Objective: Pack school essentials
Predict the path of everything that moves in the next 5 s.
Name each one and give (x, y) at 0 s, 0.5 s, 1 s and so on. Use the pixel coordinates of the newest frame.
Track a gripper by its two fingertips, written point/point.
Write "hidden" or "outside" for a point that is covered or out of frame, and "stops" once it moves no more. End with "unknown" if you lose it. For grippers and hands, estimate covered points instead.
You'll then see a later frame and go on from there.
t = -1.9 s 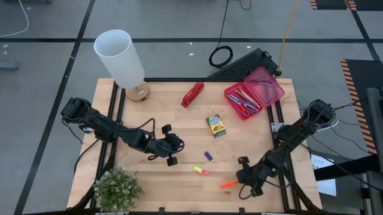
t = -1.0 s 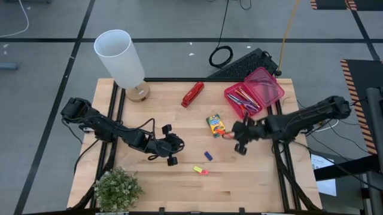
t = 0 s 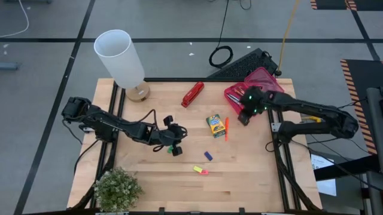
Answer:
orange pen: (227, 129) (227, 129) (226, 128) (225, 129) (225, 125) (228, 118) (238, 106) (247, 94) stops
robot's left gripper: (187, 132)/(187, 135) (187, 132)/(187, 135) (187, 132)/(187, 135) (187, 133)/(187, 135) (187, 134)/(187, 137) (187, 135)/(187, 137) (187, 135)/(187, 137) (187, 134)/(187, 136) (187, 134)/(187, 136) (179, 140)/(180, 143) (170, 145)/(174, 151)
robot's right gripper: (239, 113)/(240, 113) (231, 131)/(234, 128) (224, 134)/(228, 130) (227, 133)/(229, 131) (230, 129)/(231, 129) (230, 122)/(230, 121) (241, 102)/(241, 102) (249, 98)/(249, 97) (250, 100)/(251, 100) (245, 100)/(249, 97) (233, 120)/(235, 115)

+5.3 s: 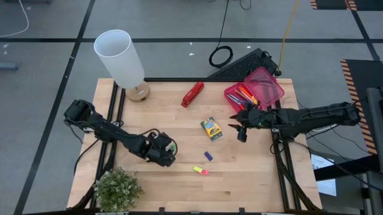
green eraser: (171, 149) (171, 149) hidden hidden hidden (186, 144) (195, 145) stops
robot's left gripper: (168, 143)/(174, 150) (169, 146)/(174, 153) (172, 149)/(173, 151) (172, 149)/(173, 151) (176, 144)/(177, 147) (188, 146)/(189, 149) (196, 145)/(196, 148) stops
robot's right gripper: (229, 124)/(230, 118) (224, 125)/(225, 119) (224, 130)/(225, 124) (227, 145)/(228, 139) (227, 147)/(227, 141) (218, 150)/(217, 143) (207, 149)/(205, 144) (201, 148)/(199, 145) (200, 147)/(199, 146) (199, 145)/(198, 145) (197, 145)/(197, 145)

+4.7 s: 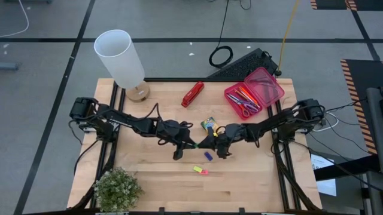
green eraser: (196, 145) (195, 142) (203, 131) hidden hidden hidden hidden (233, 98) stops
robot's left gripper: (196, 144)/(196, 147) (194, 140)/(194, 145) (187, 128)/(189, 137) (186, 130)/(187, 140) (188, 137)/(189, 147) (188, 140)/(189, 150) (188, 141)/(188, 152) (187, 144)/(187, 155) (192, 151)/(192, 161) (195, 163)/(193, 172) (196, 164)/(195, 170)
robot's right gripper: (198, 146)/(198, 145) (197, 143)/(196, 143) (201, 135)/(201, 135) (218, 113)/(218, 113) (233, 95)/(233, 95) (231, 93)/(231, 93) (232, 97)/(232, 93) (235, 96)/(235, 91) (223, 118)/(223, 112) (220, 133)/(220, 127) (220, 134)/(219, 128)

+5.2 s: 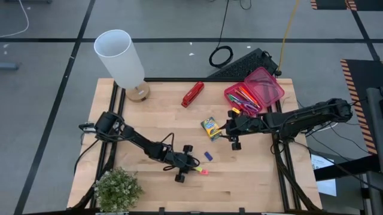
yellow eraser: (198, 169) (199, 163) (199, 156) (199, 151) (199, 151) (205, 146) (221, 116) (231, 99) (234, 97) stops
robot's left gripper: (196, 165)/(195, 169) (196, 155)/(195, 159) (199, 149)/(198, 153) (197, 149)/(197, 153) (197, 148)/(197, 152) (192, 142)/(193, 152) (192, 141)/(193, 151) (196, 147)/(196, 156) (197, 148)/(196, 158) stops
robot's right gripper: (219, 135)/(219, 129) (213, 145)/(212, 139) (203, 151)/(202, 147) (201, 150)/(200, 148) (201, 150)/(201, 150) (207, 149)/(207, 148) (223, 112)/(223, 112) (231, 96)/(231, 95) (235, 95)/(235, 94) (234, 93)/(234, 90) (231, 97)/(232, 92)

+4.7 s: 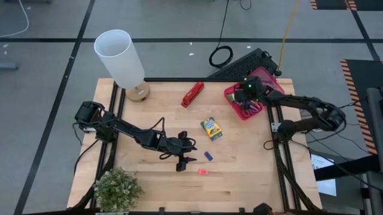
pink eraser: (203, 171) (203, 171) (203, 171) (203, 171) (202, 171) (203, 168) (204, 161) (205, 155) (206, 150) stops
robot's left gripper: (197, 150)/(197, 160) (197, 155)/(196, 164) (200, 165)/(200, 175) (202, 164)/(202, 174) (201, 168)/(201, 172) (202, 169)/(202, 172) (204, 166)/(204, 170) (205, 153)/(205, 157) (207, 148)/(207, 152) stops
robot's right gripper: (235, 93)/(235, 88) (228, 107)/(229, 102) (225, 133)/(225, 127) (223, 144)/(223, 137) (223, 148)/(223, 142) (223, 148)/(223, 141) (221, 149)/(220, 142) (216, 157)/(214, 152) (211, 153)/(210, 149) stops

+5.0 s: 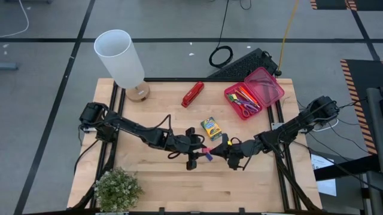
pink eraser: (207, 150) (214, 129) (221, 109) hidden hidden (237, 94) stops
robot's left gripper: (206, 148)/(207, 154) (197, 139)/(199, 150) (193, 138)/(195, 149) (194, 137)/(196, 147) (196, 137)/(198, 147) (198, 138)/(200, 148) (198, 138)/(200, 148) (203, 142)/(204, 152) (205, 143)/(204, 154) (209, 149)/(205, 159) (211, 152)/(207, 159)
robot's right gripper: (210, 152)/(210, 152) (211, 149)/(211, 149) (218, 117)/(218, 117) (228, 98)/(228, 98) (235, 94)/(235, 94) (237, 95)/(237, 95) (236, 96)/(237, 94) (233, 97)/(235, 92) (227, 116)/(228, 110) (226, 130)/(226, 123) (226, 130)/(226, 124)

